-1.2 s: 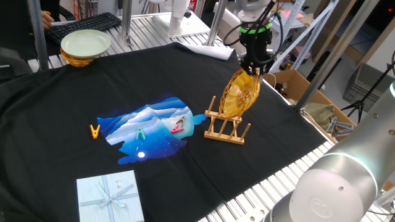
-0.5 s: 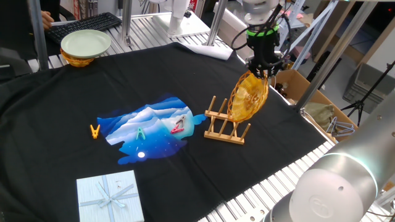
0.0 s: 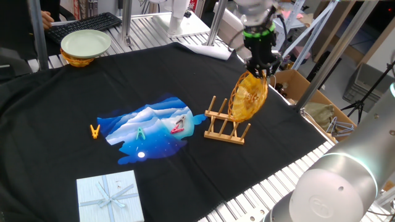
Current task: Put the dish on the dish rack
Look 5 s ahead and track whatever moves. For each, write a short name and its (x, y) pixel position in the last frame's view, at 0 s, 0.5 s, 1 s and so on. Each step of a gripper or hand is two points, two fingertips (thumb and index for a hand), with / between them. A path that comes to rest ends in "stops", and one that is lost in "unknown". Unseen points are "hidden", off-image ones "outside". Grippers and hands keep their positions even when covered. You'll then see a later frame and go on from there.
yellow wicker dish: (248, 96) (248, 98) (246, 101) (246, 101) (245, 102) (245, 102) stops
gripper: (266, 85)/(267, 84) (265, 86)/(266, 86) (263, 89)/(264, 89) (262, 89)/(263, 89) (261, 89)/(262, 89) (260, 90)/(262, 89) (260, 90)/(261, 89) (259, 90)/(260, 90) (258, 91)/(259, 91) stops

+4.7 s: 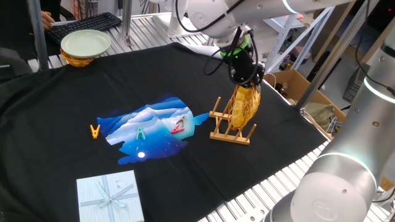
yellow wicker dish: (244, 105) (242, 104) (241, 104) (241, 104) (240, 104) (236, 108) (228, 110) stops
human hand: (50, 14)/(54, 22) (50, 14)/(54, 22) (50, 14)/(54, 22) (50, 14)/(54, 21) (50, 14)/(54, 21) (50, 14)/(54, 20) (50, 13)/(54, 20) (51, 13)/(54, 20) (51, 12)/(55, 20) (62, 14)/(67, 18) (81, 17)/(87, 15)
gripper: (257, 92)/(259, 91) (253, 94)/(259, 93) (247, 95)/(263, 93) (243, 92)/(265, 91) (241, 87)/(262, 88) (238, 82)/(261, 85) (238, 77)/(259, 81) (243, 76)/(258, 76) (254, 79)/(255, 79) stops

